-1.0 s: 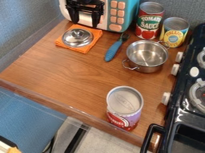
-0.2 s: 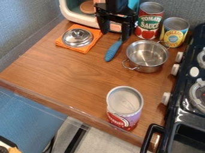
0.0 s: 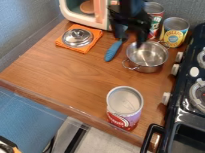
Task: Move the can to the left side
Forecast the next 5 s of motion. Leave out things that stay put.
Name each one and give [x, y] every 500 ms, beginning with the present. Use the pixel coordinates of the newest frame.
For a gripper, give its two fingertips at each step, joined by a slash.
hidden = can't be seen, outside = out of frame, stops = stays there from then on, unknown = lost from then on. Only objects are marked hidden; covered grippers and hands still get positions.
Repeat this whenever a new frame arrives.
purple and red cherries can: [125, 108] [125, 108] [125, 108] [122, 106] [116, 103] [107, 98] [107, 98] [107, 98] [107, 98] [101, 95] [83, 86]
black robot gripper: [118, 38]/[138, 48] [134, 73]/[156, 95] [143, 104]/[164, 134] [142, 108]/[162, 137] [134, 101]/[155, 125] [122, 82]/[144, 100] [131, 82]/[153, 99] [132, 89]/[156, 107] [129, 102]/[155, 121] [120, 100]/[146, 115] [102, 86]/[125, 98]

